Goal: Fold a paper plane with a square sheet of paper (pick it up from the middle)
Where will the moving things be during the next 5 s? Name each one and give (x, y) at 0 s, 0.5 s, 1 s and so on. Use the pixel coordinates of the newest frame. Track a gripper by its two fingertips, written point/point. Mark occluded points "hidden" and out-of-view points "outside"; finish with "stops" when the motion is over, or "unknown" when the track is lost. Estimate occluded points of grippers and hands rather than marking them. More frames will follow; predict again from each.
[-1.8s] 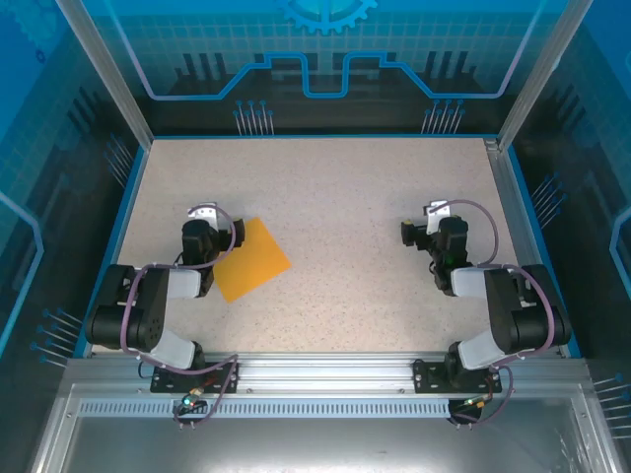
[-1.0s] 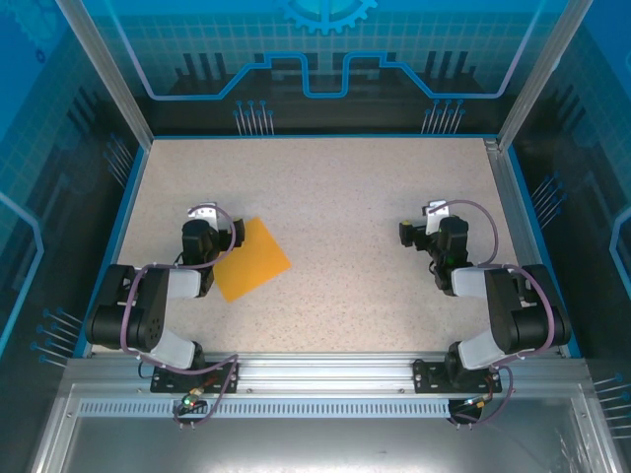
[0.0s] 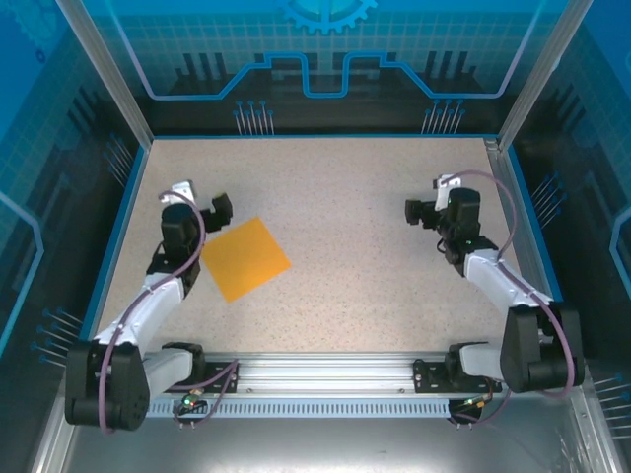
orange square paper sheet: (244, 258) (244, 258) (244, 258) (260, 255) (277, 252) (294, 248) (301, 247) (336, 247) (343, 247) stops
robot's left gripper: (185, 206)/(219, 197) (235, 233)/(261, 219) (245, 252)/(272, 237) (282, 250)/(309, 238) (284, 231)/(313, 219) (222, 245)/(251, 230) (226, 253)/(255, 240) (256, 257)/(284, 250) stops
robot's right gripper: (413, 202)/(448, 200) (386, 221)/(415, 225) (368, 236)/(396, 238) (372, 242)/(402, 245) (361, 243)/(383, 248) (299, 235)/(317, 236) (308, 247)/(325, 248) (350, 248)/(367, 248) (340, 240)/(367, 236) (328, 247)/(360, 245) (327, 250)/(359, 248)

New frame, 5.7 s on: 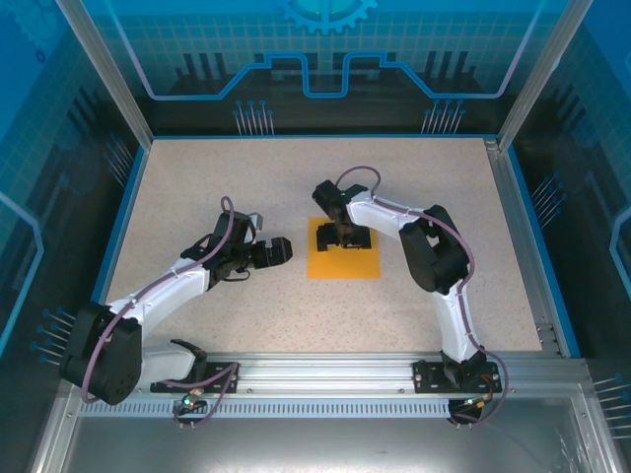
orange square paper sheet: (343, 247) (343, 247) (343, 247) (343, 247) (343, 247) (344, 246) (337, 241) (320, 233) (325, 242) (330, 250) (331, 251)
robot's left gripper: (259, 256)/(288, 251) (260, 255)/(289, 249) (260, 255)/(289, 249) (260, 255)/(289, 250) (260, 255)/(289, 250) (259, 256)/(288, 251) (259, 257)/(288, 251) (274, 251)/(296, 239) (296, 253)/(316, 242) (307, 256)/(326, 246) (312, 256)/(324, 250)
robot's right gripper: (328, 250)/(358, 249) (328, 249)/(360, 247) (330, 249)/(361, 247) (330, 248)/(358, 247) (331, 248)/(357, 247) (335, 247)/(352, 246) (335, 240)/(343, 240) (321, 238)/(329, 242) (330, 249)/(343, 256) (337, 247)/(350, 255) (338, 249)/(352, 256)

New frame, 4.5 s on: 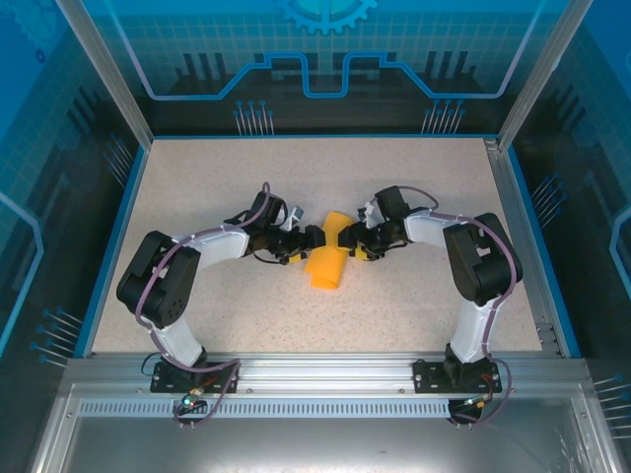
robot's left gripper: (306, 256)/(326, 246) (311, 256)/(324, 249) (319, 254)/(320, 253) (319, 254)/(320, 254) (312, 256)/(321, 252) (293, 245)/(306, 241) (285, 247)/(299, 243) (285, 248)/(299, 243) (293, 251)/(303, 248) (321, 254)/(321, 254) (323, 257)/(323, 257)
robot's right gripper: (337, 247)/(350, 254) (338, 249)/(352, 256) (342, 253)/(356, 260) (339, 256)/(352, 262) (340, 260)/(354, 265) stops

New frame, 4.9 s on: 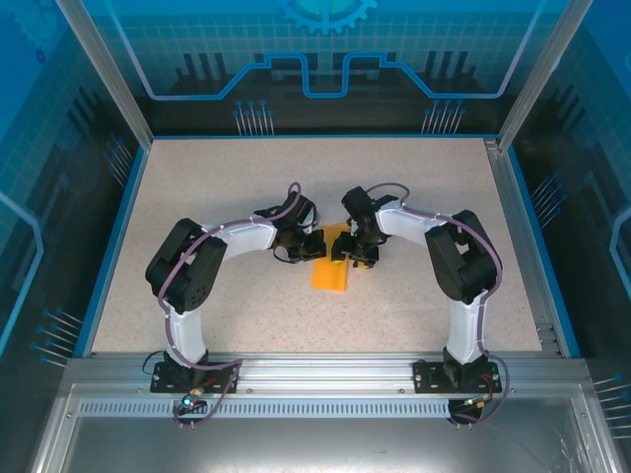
robot's right gripper: (338, 263)/(356, 267) (338, 262)/(356, 267) (352, 240)/(360, 243) (338, 248)/(338, 248) (344, 260)/(344, 260) (344, 261)/(344, 261) (342, 268)/(342, 268) (341, 267)/(341, 267) (342, 278)/(342, 278) (340, 275)/(340, 275) (340, 283)/(340, 283)

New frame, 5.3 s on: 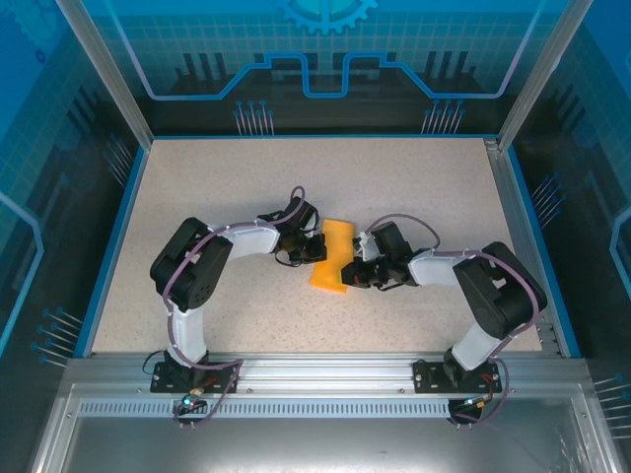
robot's right gripper: (340, 280)/(340, 280) (340, 287)/(340, 287) (340, 288)/(340, 288) (341, 286)/(341, 286) (343, 272)/(343, 272) (343, 254)/(343, 254) (344, 258)/(344, 258) (346, 249)/(346, 249) stops

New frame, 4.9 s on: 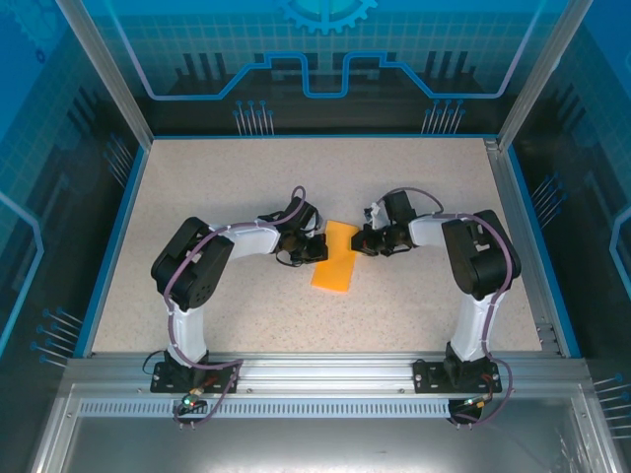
robot's left gripper: (324, 260)/(324, 260) (324, 260)/(324, 259) (324, 259)/(325, 259) (324, 259)/(325, 259) (324, 259)/(325, 259) (324, 259)/(325, 259) (325, 259)/(325, 259) (325, 259)/(325, 259) (325, 260)/(325, 259) (325, 259)/(325, 259) (310, 253)/(322, 249)
robot's right gripper: (350, 248)/(350, 249) (347, 233)/(347, 233) (350, 237)/(350, 237) (355, 226)/(355, 227) (356, 232)/(356, 232) (355, 227)/(355, 227) (355, 229)/(356, 230) (354, 242)/(355, 243) (339, 278)/(340, 279) (342, 287)/(343, 287) (348, 255)/(358, 258)

